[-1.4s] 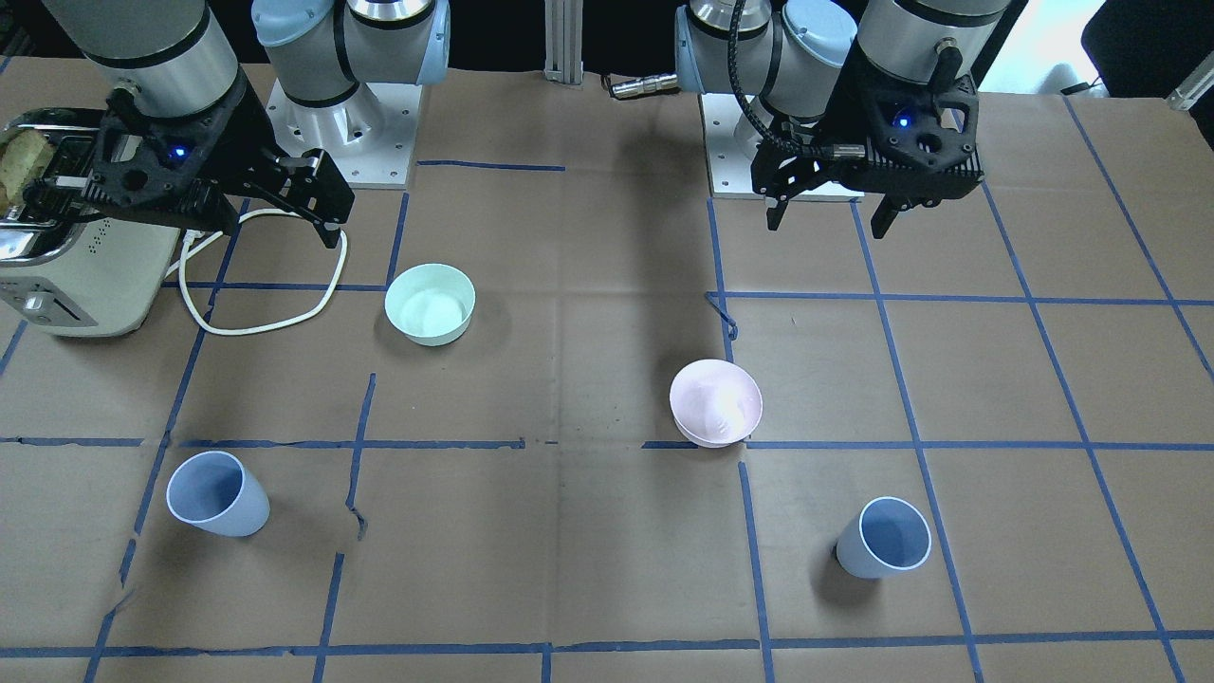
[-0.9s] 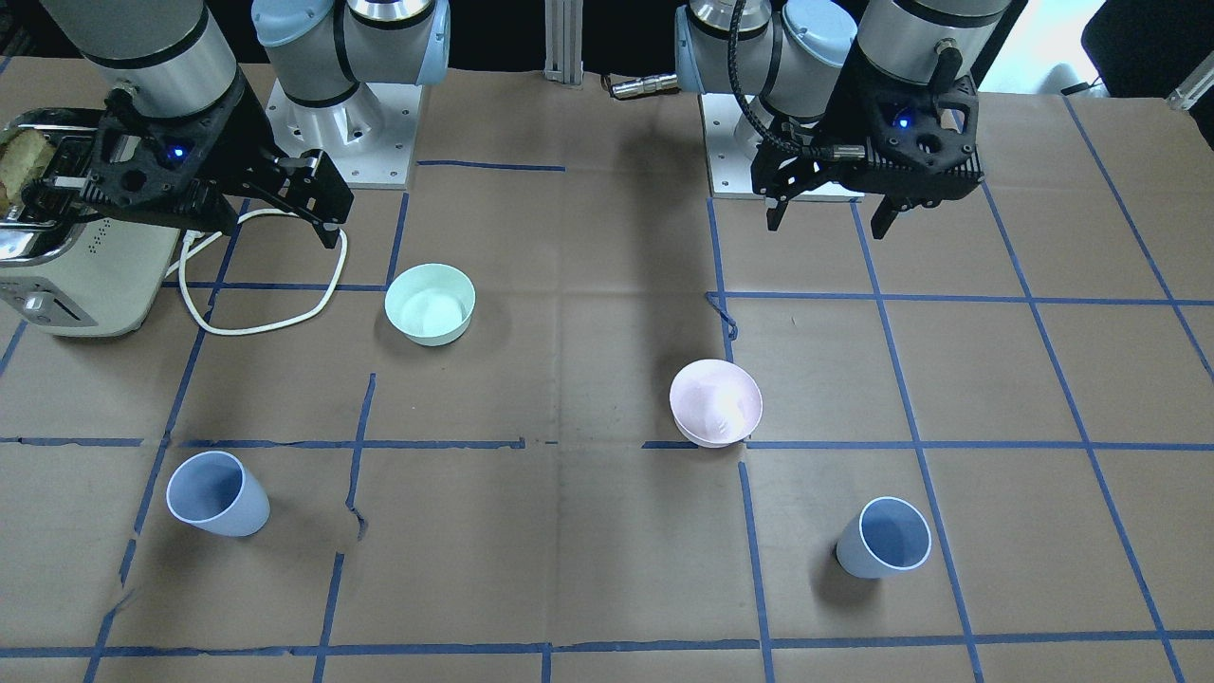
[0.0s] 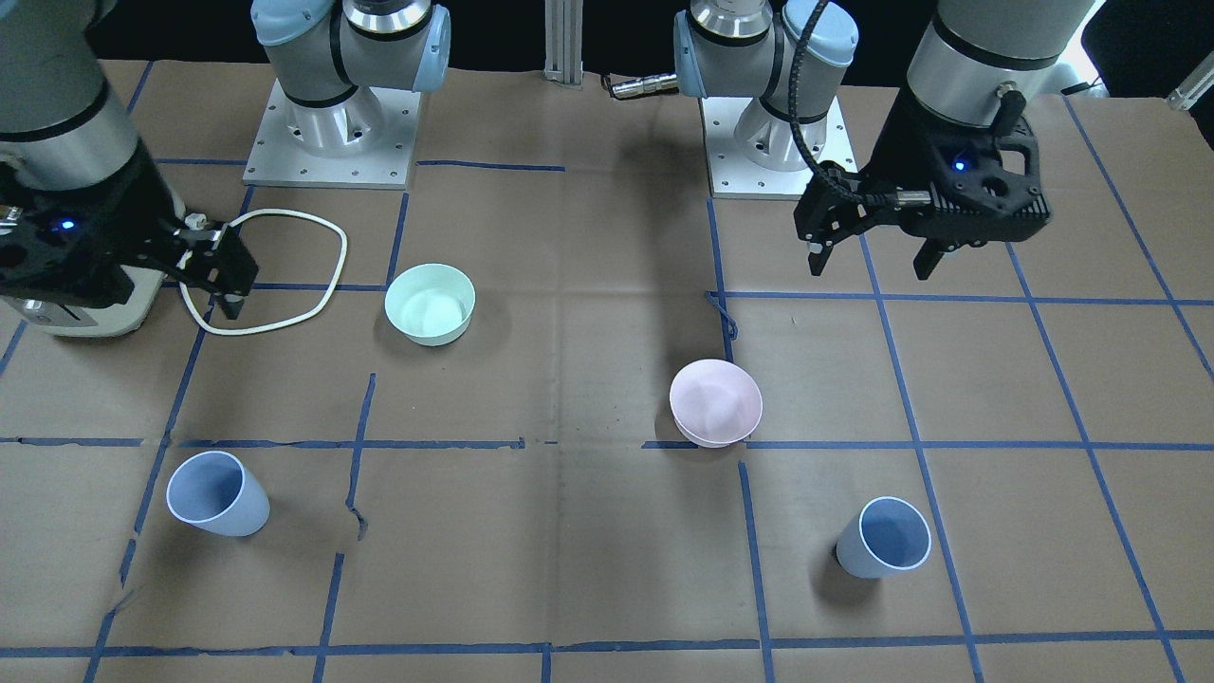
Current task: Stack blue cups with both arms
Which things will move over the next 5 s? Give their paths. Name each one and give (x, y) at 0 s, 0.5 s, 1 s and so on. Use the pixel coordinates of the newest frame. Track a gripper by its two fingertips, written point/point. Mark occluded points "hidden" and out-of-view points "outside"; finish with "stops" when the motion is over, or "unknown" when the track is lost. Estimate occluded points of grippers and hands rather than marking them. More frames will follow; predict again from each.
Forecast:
blue cup: (218, 493) (218, 493) (218, 493) (218, 493) (218, 492) (207, 468) (180, 419) (154, 371) (162, 374) (170, 378) (207, 388)
blue cup: (882, 539) (882, 539) (882, 539) (882, 539) (882, 539) (836, 539) (730, 541) (624, 543) (596, 532) (569, 521) (546, 512)
robot's left gripper: (913, 278)/(817, 274) (951, 398)/(858, 396) (931, 493)/(843, 482) (904, 526)/(823, 513) (877, 539)/(813, 529) (847, 541)/(838, 540) (782, 556)/(777, 555) (593, 535)/(589, 534) (536, 507)/(528, 505) (578, 498)/(511, 483) (694, 406)/(604, 390)
robot's right gripper: (234, 312)/(133, 299) (121, 434)/(16, 432) (155, 503)/(60, 506) (214, 495)/(130, 499) (210, 491)/(165, 493) (171, 486)/(167, 486) (121, 404)/(116, 404) (114, 371)/(109, 371) (116, 373)/(111, 373) (114, 376)/(109, 376) (157, 384)/(152, 383)

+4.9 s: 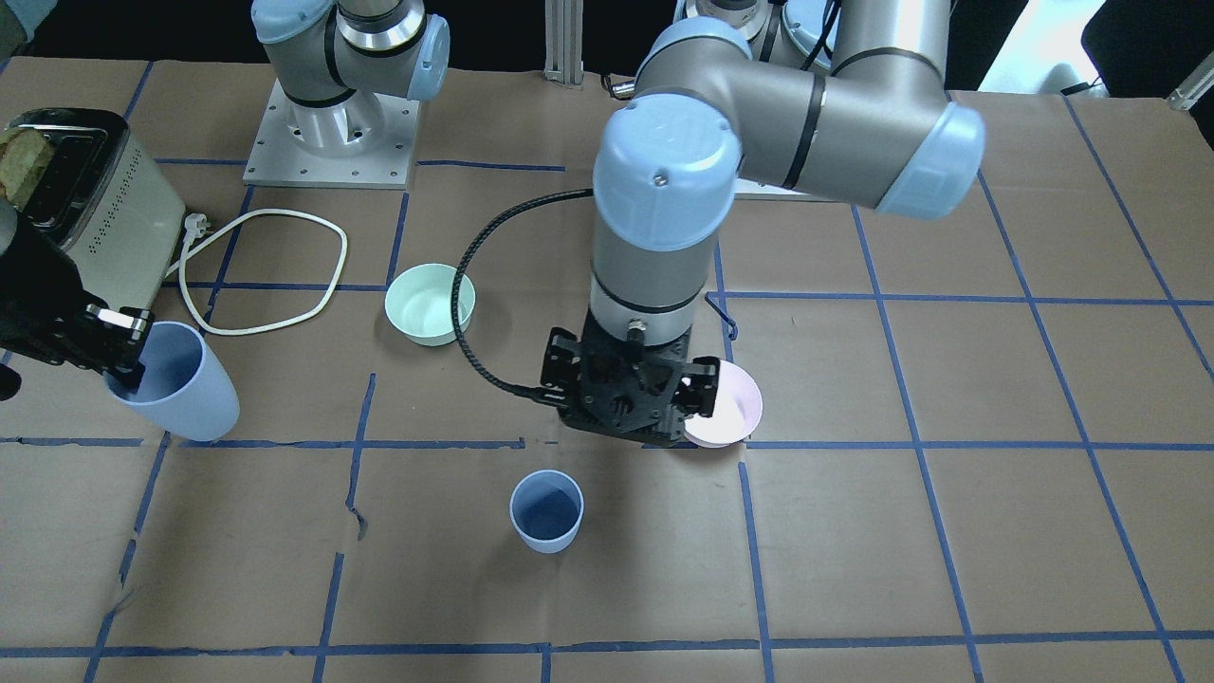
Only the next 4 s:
blue cup: (176, 381) (348, 417) (465, 436) (557, 454) (552, 474) (548, 494) stops
robot's left gripper: (669, 426)/(580, 409) (846, 305)/(748, 296) (861, 263)/(767, 255) stops
robot's right gripper: (140, 381)/(135, 381) (305, 408)/(300, 407) (497, 417)/(492, 416) (521, 463)/(517, 462) (521, 477)/(517, 476) (527, 487)/(486, 477) (456, 449)/(364, 429) (366, 299)/(271, 284) (345, 268)/(256, 253)

